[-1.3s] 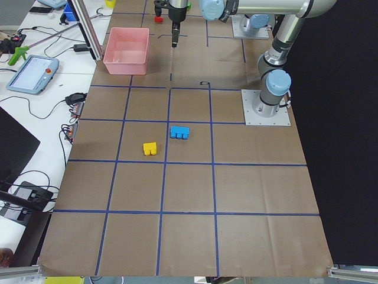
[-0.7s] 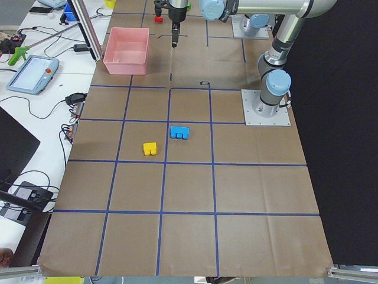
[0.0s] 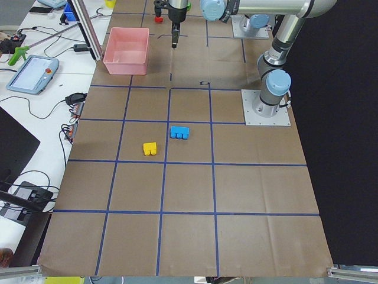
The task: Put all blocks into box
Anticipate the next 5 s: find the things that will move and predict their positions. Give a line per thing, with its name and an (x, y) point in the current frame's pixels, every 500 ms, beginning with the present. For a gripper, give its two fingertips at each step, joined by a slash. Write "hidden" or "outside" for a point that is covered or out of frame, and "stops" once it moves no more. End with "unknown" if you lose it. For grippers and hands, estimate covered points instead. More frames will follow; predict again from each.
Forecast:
robot's left gripper: (174, 47)/(175, 35) (172, 59)/(174, 46) (175, 86)/(179, 72) (181, 107)/(185, 91) (174, 123)/(176, 107) (169, 132)/(169, 117) (172, 135)/(172, 120) (175, 138)/(176, 124) (176, 138)/(178, 124) (176, 139)/(178, 125) (176, 137)/(177, 128)
robot's right gripper: outside outside outside outside outside outside outside (185, 2)/outside (185, 5)/outside (186, 7)/(188, 1) (187, 9)/(189, 2)

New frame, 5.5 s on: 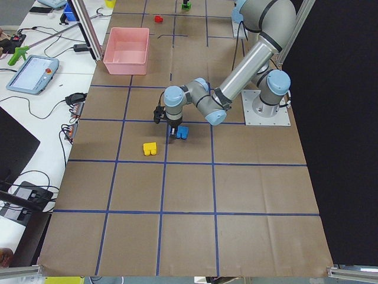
blue block: (179, 132) (167, 118) (156, 101) (147, 78) (137, 54) (130, 41) (128, 50) (128, 58) (129, 63) stops
robot's left gripper: (174, 137)/(176, 128) (165, 130)/(167, 120) (145, 102)/(147, 92) (128, 69)/(129, 60) (128, 45)/(127, 38) (128, 48)/(127, 41) (125, 55)/(125, 48) (124, 56)/(123, 46) (127, 43)/(127, 32) (132, 43)/(134, 32) (134, 71)/(138, 59)
robot's right gripper: (187, 9)/(189, 2) (188, 9)/(190, 3) (187, 8)/(189, 2) (187, 8)/(189, 3) (187, 8)/(189, 4) (185, 4)/outside outside outside outside (151, 11)/(152, 9) (137, 30)/(137, 28)

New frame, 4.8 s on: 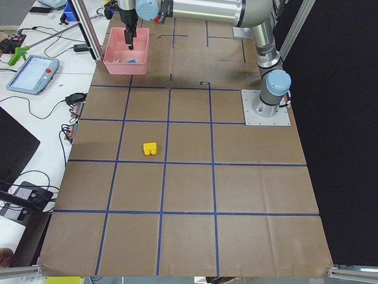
yellow block: (150, 149) (150, 149) (150, 149) (150, 149) (150, 149) (150, 149) (150, 149) (150, 149) (150, 149) (148, 141) (143, 120)
robot's left gripper: (132, 61)/(136, 49) (138, 92)/(142, 78) (146, 121)/(148, 106) (148, 142)/(149, 127) (148, 154)/(148, 139) (144, 154)/(144, 139) (148, 154)/(147, 139) (151, 155)/(150, 141) (151, 156)/(150, 142) (150, 154)/(150, 144) (145, 147)/(144, 137)
robot's right gripper: (141, 24)/(142, 22) (133, 39)/(134, 36) (132, 40)/(133, 36) (131, 25)/(131, 20) outside outside (161, 9)/(162, 3) (163, 16)/(164, 10) (161, 19)/(163, 12) (159, 21)/(160, 14) (158, 22)/(159, 15)

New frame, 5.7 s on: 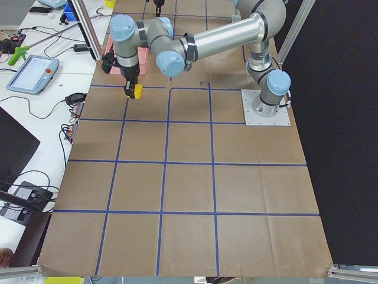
yellow block: (135, 91) (133, 70) (130, 49) (129, 47) (129, 56) stops
red block: (158, 19) (161, 11) (163, 3) hidden hidden hidden hidden (134, 34) (137, 42) (140, 51) (142, 56)
robot's left gripper: (133, 97)/(136, 87) (126, 56)/(131, 48) (129, 43)/(132, 36) (127, 53)/(130, 47) (125, 53)/(129, 43) (128, 47)/(133, 36) (154, 49)/(158, 38) (172, 46)/(176, 34) stops
robot's right gripper: (159, 22)/(159, 19) (157, 17)/(157, 14) (161, 8)/(162, 6) outside outside (152, 7)/(152, 5) (140, 27)/(140, 26) (130, 35)/(131, 33) (127, 33)/(129, 30) (140, 18)/(140, 13) outside

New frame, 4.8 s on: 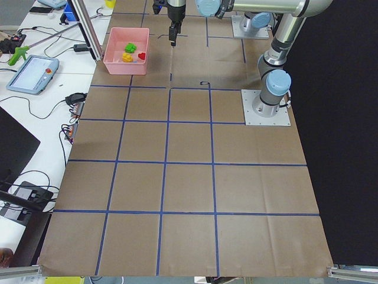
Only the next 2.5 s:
robot's right gripper: (157, 3)/outside outside outside stops

